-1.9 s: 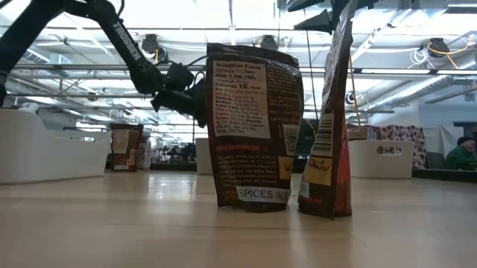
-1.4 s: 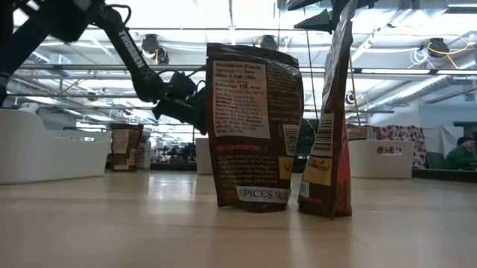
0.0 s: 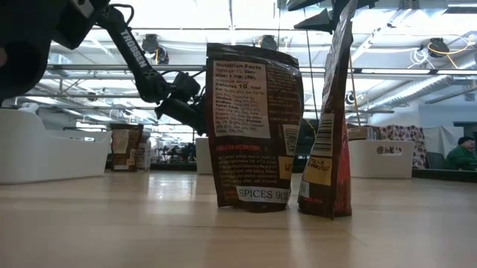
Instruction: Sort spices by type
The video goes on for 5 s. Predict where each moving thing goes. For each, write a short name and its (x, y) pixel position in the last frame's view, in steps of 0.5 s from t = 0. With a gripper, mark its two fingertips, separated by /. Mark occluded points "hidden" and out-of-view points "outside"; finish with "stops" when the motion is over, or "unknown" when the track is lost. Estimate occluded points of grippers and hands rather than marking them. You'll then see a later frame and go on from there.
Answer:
robot's left gripper: (233, 137)/(233, 136) (234, 130)/(234, 130) (233, 130)/(233, 130) (233, 110)/(233, 110) (224, 84)/(224, 79) (154, 76)/(150, 58) (140, 65)/(133, 49) (182, 22)/outside outside outside (259, 35)/outside
robot's right gripper: (289, 10)/(294, 24) (289, 12)/(294, 26) (289, 13)/(294, 27) (290, 14)/(295, 28) (290, 14)/(295, 28) (289, 13)/(294, 26) outside/(288, 15) outside/(287, 3) outside/(290, 6) outside outside

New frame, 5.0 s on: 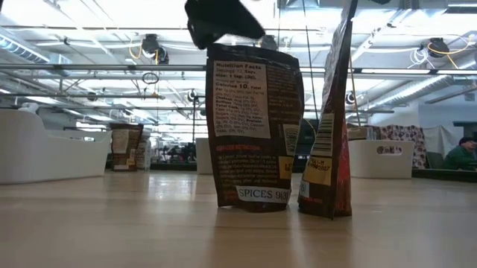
brown spice pouch: (254, 127) (254, 127) (247, 126) (228, 34) (221, 75) (216, 109) (217, 134) (217, 142) (218, 145) (219, 149) (219, 150)
robot's left gripper: (259, 35)/outside (271, 96)/(276, 72) (261, 90)/(261, 89) (236, 19)/(236, 19) (222, 56)/(222, 56) (223, 107)/(223, 107) (223, 127)/(223, 127) (220, 129)/(220, 129) (219, 131)/(219, 131) (218, 132)/(218, 133) (224, 103)/(225, 103)
robot's right gripper: outside outside (325, 1)/(325, 1) outside (305, 3)/(305, 3) (287, 29)/(287, 29) (290, 44)/(290, 44) stops

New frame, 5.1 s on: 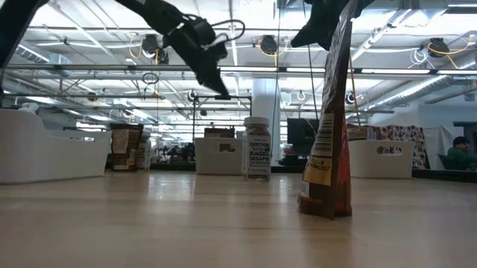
flat red seasoning packet: hidden hidden hidden hidden hidden hidden hidden hidden (235, 149) (236, 144) (248, 124)
robot's left gripper: (228, 95)/(229, 94) (240, 113)/(240, 112) (234, 150)/(232, 151) (233, 161)/(230, 164) (231, 164)/(228, 167) (230, 166)/(229, 167) (230, 164)/(230, 164) (239, 135)/(239, 135) (238, 128)/(238, 128) (237, 122)/(237, 122) (238, 111)/(238, 111)

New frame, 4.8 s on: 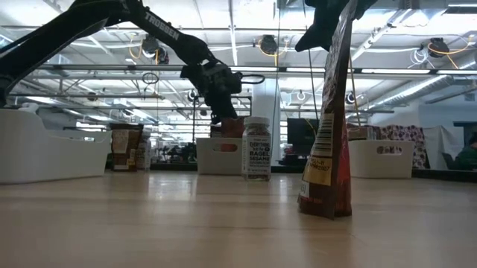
flat red seasoning packet: (236, 139) (266, 101) (282, 87) (285, 87) (282, 84) (294, 142) (305, 167) (309, 171) (309, 171) (308, 168) (304, 152)
robot's left gripper: (236, 117)/(236, 117) (255, 79)/(255, 79) (285, 64)/(285, 64) (286, 62)/(286, 62) (288, 60)/(288, 60) (288, 59)/(288, 59) (286, 61)/(286, 61) (271, 48)/(271, 48) (266, 49)/(266, 49) (266, 49)/(266, 49) (263, 52)/(263, 52)
robot's right gripper: (296, 49)/(296, 49) (285, 39)/(285, 39) (283, 50)/(283, 50) (287, 58)/(287, 58) (284, 62)/(284, 62) (294, 73)/(294, 73) (306, 90)/(306, 90) (307, 137)/(317, 141) (314, 165)/(325, 160) (319, 180)/(329, 175) (315, 158)/(317, 158)

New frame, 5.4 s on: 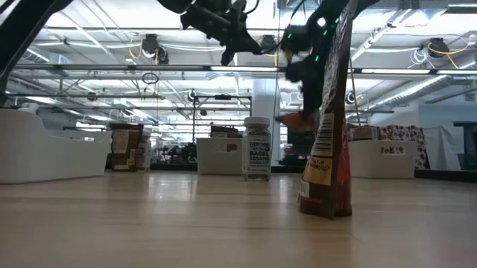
flat red seasoning packet: (299, 121) (294, 6) (294, 3) (294, 1) hidden hidden hidden hidden hidden hidden hidden
robot's left gripper: (261, 50)/(261, 50) (263, 5)/(263, 4) outside outside outside outside outside outside outside outside outside
robot's right gripper: (306, 119)/(307, 120) (305, 7)/(305, 8) outside outside outside outside outside outside outside outside outside

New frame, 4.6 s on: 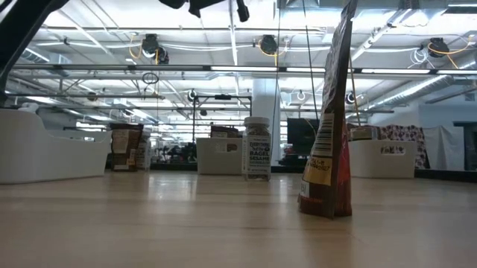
flat red seasoning packet: hidden hidden hidden hidden hidden hidden hidden hidden (236, 31) (245, 40) (254, 48)
robot's left gripper: outside outside outside outside outside outside outside outside (232, 26)/(232, 26) (216, 72)/(216, 71) (252, 43)/(252, 43)
robot's right gripper: outside outside outside outside outside outside outside (301, 1)/(302, 5) (310, 19)/(310, 19) (309, 21)/(309, 21) (287, 16)/(287, 19)

